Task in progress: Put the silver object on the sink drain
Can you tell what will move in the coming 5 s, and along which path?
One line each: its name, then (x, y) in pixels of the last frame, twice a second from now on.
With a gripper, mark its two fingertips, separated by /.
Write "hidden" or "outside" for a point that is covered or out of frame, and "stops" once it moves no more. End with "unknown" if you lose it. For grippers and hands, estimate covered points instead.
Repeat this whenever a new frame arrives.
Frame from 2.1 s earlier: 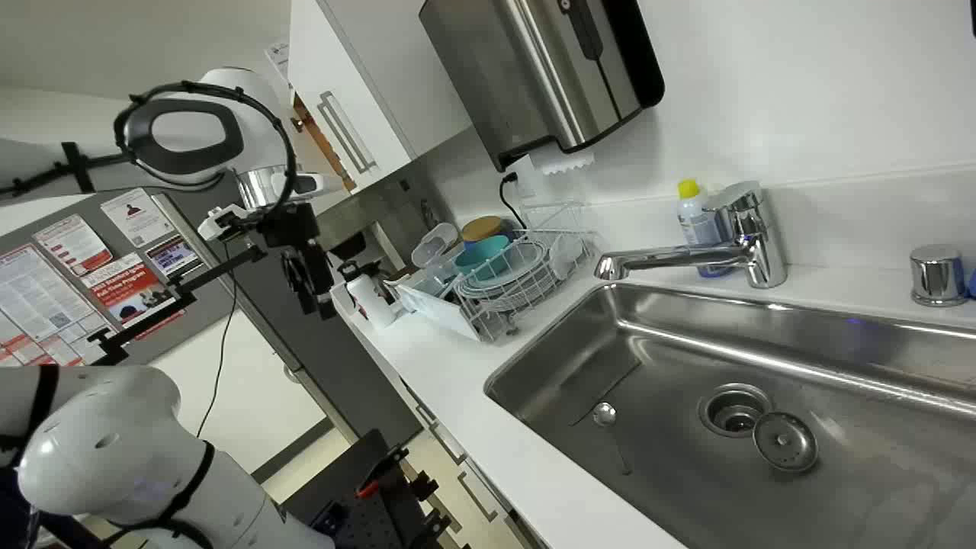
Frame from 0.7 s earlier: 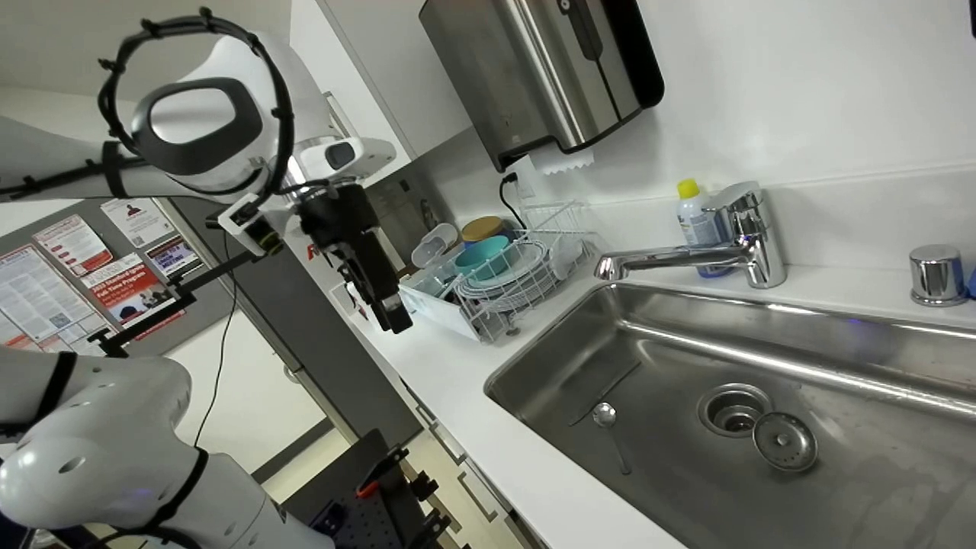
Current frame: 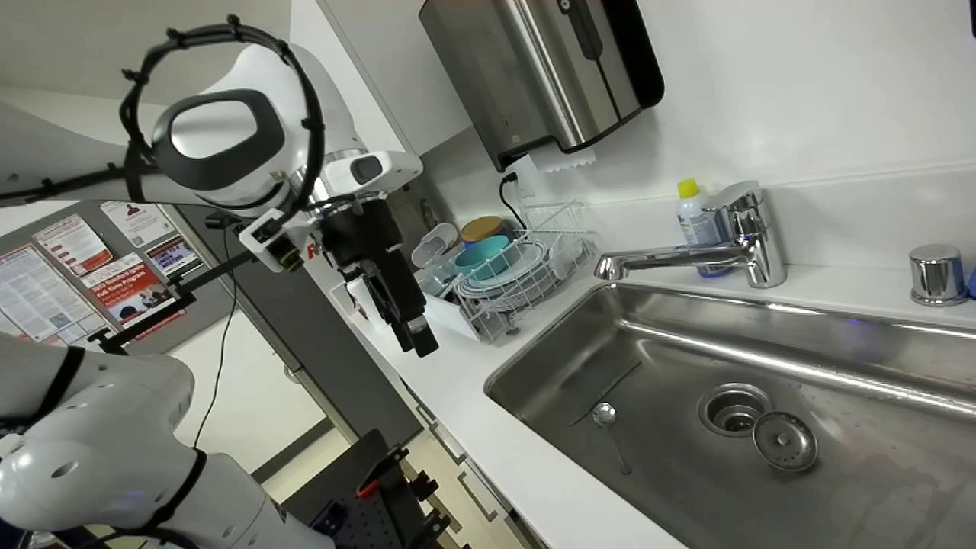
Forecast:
gripper: (429, 353)/(413, 349) (531, 350)/(484, 358) (607, 367)/(541, 381) (636, 360)/(573, 371) (685, 372)/(624, 369) (763, 407)/(691, 395) (781, 431)/(707, 415) (772, 413)/(704, 400) (788, 416)/(720, 400) (795, 433)/(736, 415) (797, 431)/(742, 409)

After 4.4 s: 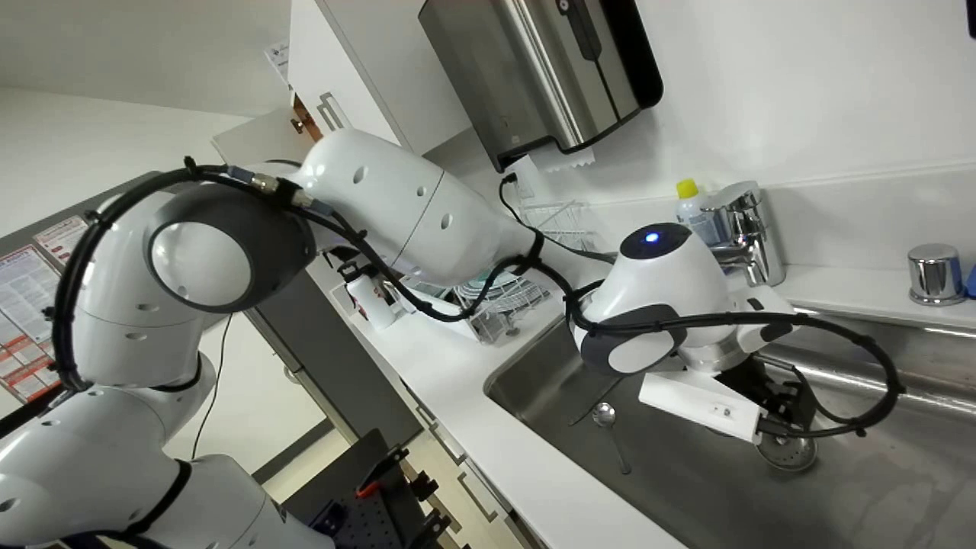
round silver sink strainer: (784, 441) (785, 441) (786, 441) (786, 439) (773, 420) (761, 401) (749, 369) (736, 383) (724, 390) (724, 398) (728, 405)
gripper: (793, 432)/(733, 414) (797, 432)/(742, 412) (790, 421)/(740, 400) (780, 419)/(738, 401) (762, 410)/(758, 408) (744, 396)/(741, 395) (728, 371)/(725, 371) (715, 385)/(712, 385) (702, 390)/(700, 390) (703, 398)/(701, 398) (706, 404)/(704, 404)

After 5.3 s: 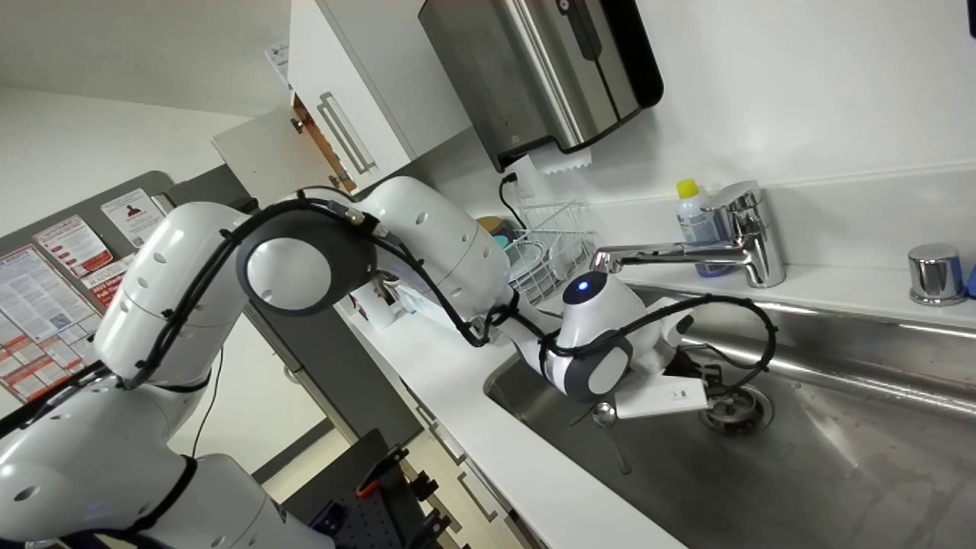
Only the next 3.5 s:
gripper: (708, 406)/(705, 406) (705, 405)/(702, 406) (711, 408)/(709, 408) (718, 408)/(715, 409) (714, 405)/(712, 406) (724, 402)/(707, 404) (724, 382)/(680, 388) (711, 374)/(663, 379)

